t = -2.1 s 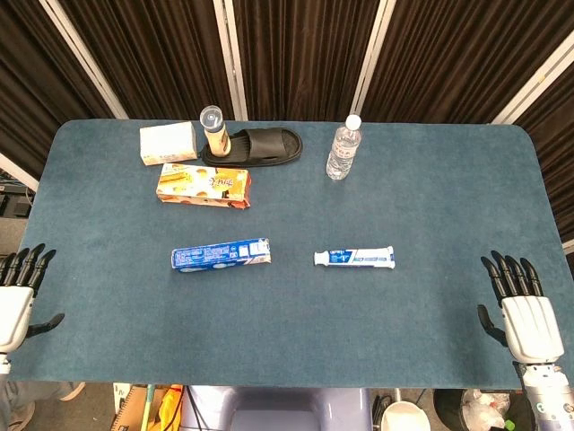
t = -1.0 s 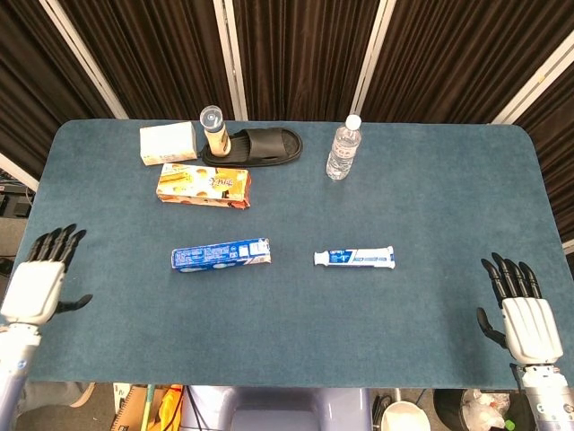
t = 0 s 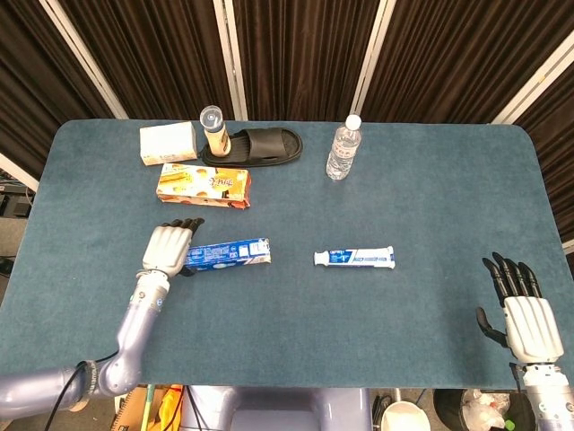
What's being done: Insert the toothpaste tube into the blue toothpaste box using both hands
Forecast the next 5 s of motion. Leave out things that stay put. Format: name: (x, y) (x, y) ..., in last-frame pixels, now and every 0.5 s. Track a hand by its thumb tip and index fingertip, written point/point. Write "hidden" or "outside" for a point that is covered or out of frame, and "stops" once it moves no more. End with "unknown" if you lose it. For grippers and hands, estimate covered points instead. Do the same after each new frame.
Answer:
blue toothpaste box: (222, 255) (222, 256) (219, 254) (200, 245) (169, 232) (149, 227) (143, 225) (140, 223) (141, 224) (158, 226) (189, 229)
toothpaste tube: (354, 258) (354, 258) (354, 258) (354, 258) (354, 258) (354, 258) (354, 258) (354, 258) (351, 260) (364, 245) (388, 228)
left robot hand: (194, 273)/(204, 220) (207, 274)/(214, 230) (208, 272)/(213, 237) (187, 263)/(191, 233) (156, 250)/(157, 223) (138, 245)/(138, 217) (134, 243)/(132, 214) (131, 241)/(128, 212) (132, 242)/(129, 213) (150, 243)/(148, 215) (178, 244)/(180, 217)
right robot hand: (479, 308)/(484, 259) (480, 307)/(487, 257) (482, 308)/(488, 257) (470, 305)/(473, 256) (449, 301)/(447, 252) (401, 283)/(395, 238) (368, 278)/(360, 232) (366, 274)/(360, 236) (365, 278)/(363, 248) (382, 265)/(380, 236) (413, 246)/(407, 218)

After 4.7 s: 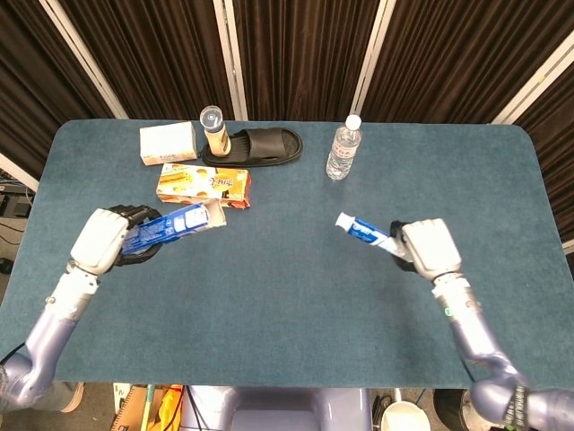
blue toothpaste box: (169, 228) (202, 230) (227, 227) (243, 223) (265, 226) (288, 231) (300, 233) (308, 235) (318, 237) (324, 236) (335, 237)
toothpaste tube: (374, 236) (397, 223) (407, 221) (399, 228) (396, 227) (394, 228) (392, 231) (392, 235) (394, 234) stops
left robot hand: (161, 244)/(161, 216) (189, 244)/(194, 218) (212, 241)/(219, 215) (227, 238)/(234, 210) (249, 241)/(256, 214) (270, 245)/(278, 218) (281, 247)/(290, 220) (288, 249)/(297, 221) (296, 252)/(305, 224) (302, 251)/(310, 222) (312, 253)/(320, 224)
right robot hand: (395, 256)/(393, 229) (425, 239)/(416, 210) (438, 232)/(424, 205) (429, 236)/(412, 212) (427, 234)/(410, 210) (425, 235)/(407, 211) (424, 238)/(406, 215) (423, 242)/(407, 219) (426, 242)/(410, 219) (427, 241)/(412, 219) (429, 244)/(413, 223)

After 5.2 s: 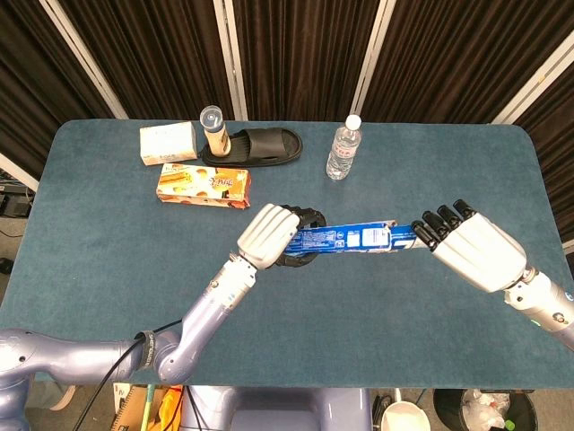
blue toothpaste box: (340, 239) (338, 229) (343, 226) (352, 232) (352, 226) (354, 226) (361, 224) (365, 222) (364, 224) (350, 228) (315, 229)
toothpaste tube: (398, 237) (399, 224) (407, 222) (412, 223) (410, 221) (406, 222) (400, 222) (400, 220) (405, 220) (401, 223) (371, 219)
left robot hand: (317, 254)/(325, 225) (317, 247)/(322, 216) (321, 244)/(326, 214) (329, 248)/(336, 219) (332, 244)/(337, 214) (336, 244)/(340, 214) (345, 242)/(348, 211) (349, 242)/(351, 210) (347, 245)/(349, 212) (330, 250)/(331, 217) (297, 252)/(294, 218)
right robot hand: (430, 245)/(414, 224) (446, 230)/(420, 193) (457, 230)/(430, 186) (462, 226)/(429, 179) (461, 227)/(428, 181) (459, 230)/(424, 185) (455, 232)/(420, 186) (453, 229)/(420, 182) (456, 227)/(426, 175) (469, 215)/(446, 161) (478, 196)/(467, 148)

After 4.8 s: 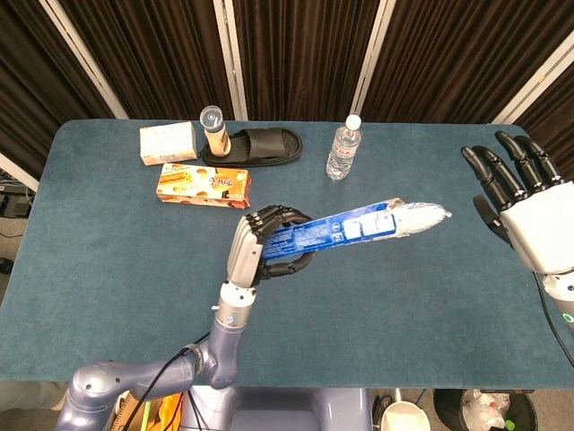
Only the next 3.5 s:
blue toothpaste box: (332, 231) (290, 225) (262, 221) (239, 220) (227, 229) (212, 251) (216, 267) (213, 268)
toothpaste tube: (387, 224) (347, 212) hidden hidden hidden hidden hidden hidden
left robot hand: (312, 254)/(311, 220) (274, 249)/(269, 215) (251, 247)/(244, 213) (229, 247)/(223, 213) (213, 252)/(213, 223) (198, 266)/(201, 237) (191, 279)/(195, 237) (178, 285)/(178, 230)
right robot hand: (476, 197)/(464, 149) (482, 194)/(472, 145) (481, 195)/(472, 145) (480, 196)/(472, 146) (474, 200)/(470, 149) (457, 207)/(451, 156) (452, 225)/(447, 174) (458, 239)/(457, 187)

